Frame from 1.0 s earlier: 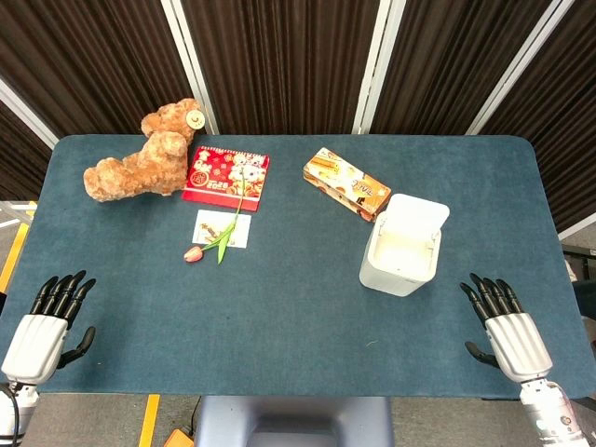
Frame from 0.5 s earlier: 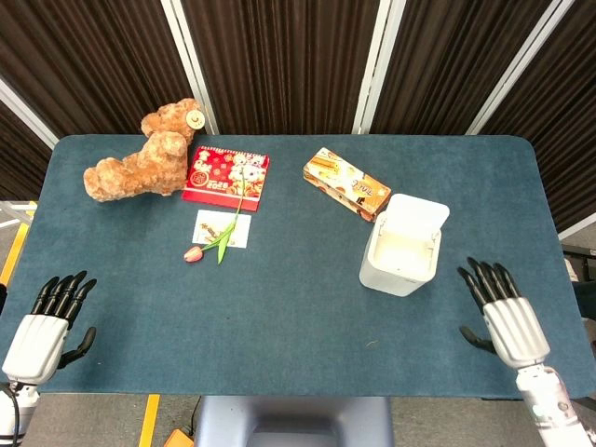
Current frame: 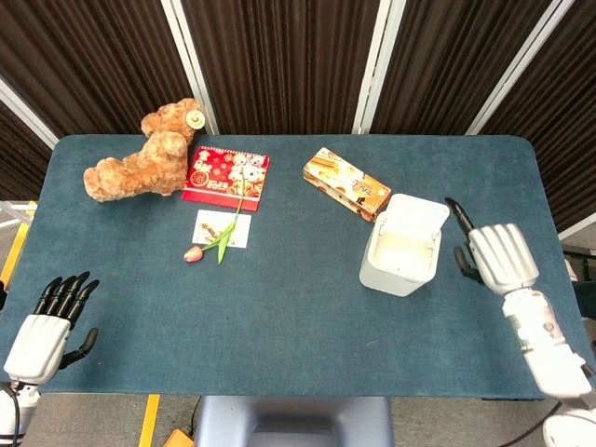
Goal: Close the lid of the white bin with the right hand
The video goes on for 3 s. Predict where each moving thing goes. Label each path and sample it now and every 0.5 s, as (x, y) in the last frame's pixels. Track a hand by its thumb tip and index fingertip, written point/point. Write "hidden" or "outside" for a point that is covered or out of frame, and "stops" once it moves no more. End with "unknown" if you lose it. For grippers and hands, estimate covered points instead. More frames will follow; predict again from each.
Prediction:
right hand: (456, 248)/(447, 199) (446, 221)/(432, 185) (434, 235)/(420, 206) (428, 266)/(412, 238) (423, 283)/(405, 253) (441, 303)/(424, 257) (465, 333)/(456, 276)

